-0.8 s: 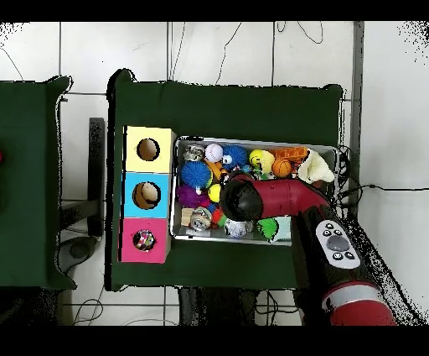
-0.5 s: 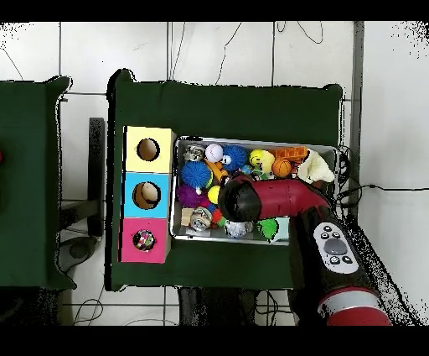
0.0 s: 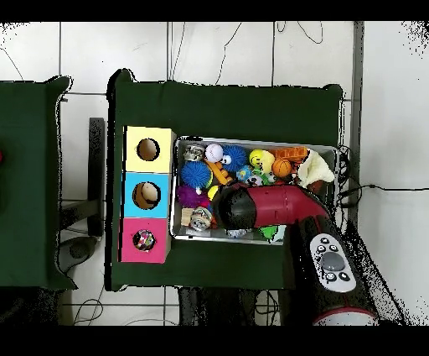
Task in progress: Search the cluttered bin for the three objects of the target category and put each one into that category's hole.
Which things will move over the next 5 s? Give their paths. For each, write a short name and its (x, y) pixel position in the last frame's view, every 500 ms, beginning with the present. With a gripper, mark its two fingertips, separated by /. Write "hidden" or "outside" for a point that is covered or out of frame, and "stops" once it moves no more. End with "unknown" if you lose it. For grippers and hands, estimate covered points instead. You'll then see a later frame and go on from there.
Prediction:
gripper: (240, 189)/(240, 189) (235, 209)/(235, 209) (220, 228)/(221, 228) (207, 242)/(207, 242) (208, 244)/(208, 244) (210, 245)/(210, 245) (210, 237)/(211, 237) (212, 226)/(212, 226) (213, 228)/(213, 228) (211, 228)/(211, 228) (205, 242)/(205, 242)

